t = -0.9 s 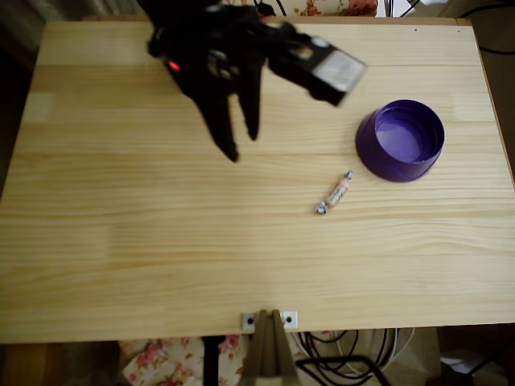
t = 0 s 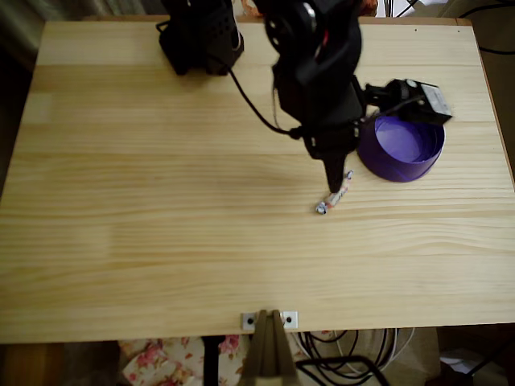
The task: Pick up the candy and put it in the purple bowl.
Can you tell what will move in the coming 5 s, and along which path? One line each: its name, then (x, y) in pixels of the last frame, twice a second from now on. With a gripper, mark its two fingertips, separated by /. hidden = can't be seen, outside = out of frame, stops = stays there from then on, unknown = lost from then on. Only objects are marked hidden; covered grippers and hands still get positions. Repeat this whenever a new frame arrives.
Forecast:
wrapped candy: (336, 192) (336, 192) (336, 192) (336, 192) (336, 192) (339, 193) (336, 192) (336, 192) (340, 188) (350, 191) (362, 177)
gripper: (327, 163)/(331, 192) (333, 172)/(341, 220) (326, 173)/(335, 211) (330, 182)/(342, 222) (331, 189)/(342, 219) (330, 194)/(337, 214) (322, 184)/(330, 203) (326, 184)/(335, 202) (338, 183)/(342, 191) (340, 184)/(343, 192) (353, 186)/(356, 195)

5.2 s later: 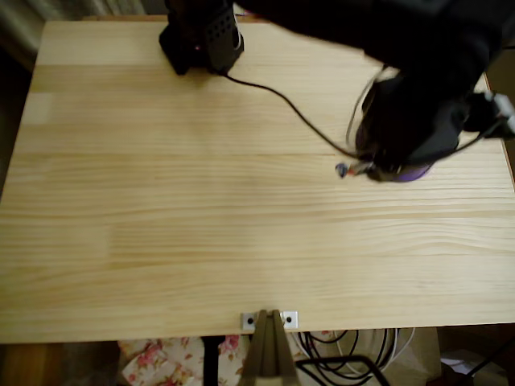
wrapped candy: (366, 166) (394, 119) (406, 111) (406, 127) (405, 137) (407, 133) (405, 136) stops
gripper: (363, 164)/(366, 174) (395, 109)/(398, 118) (415, 113)/(417, 121) (413, 117)/(415, 125) (411, 123)/(412, 141) (392, 128)/(392, 128) (258, 158)/(258, 158) (191, 152)/(191, 152) stops

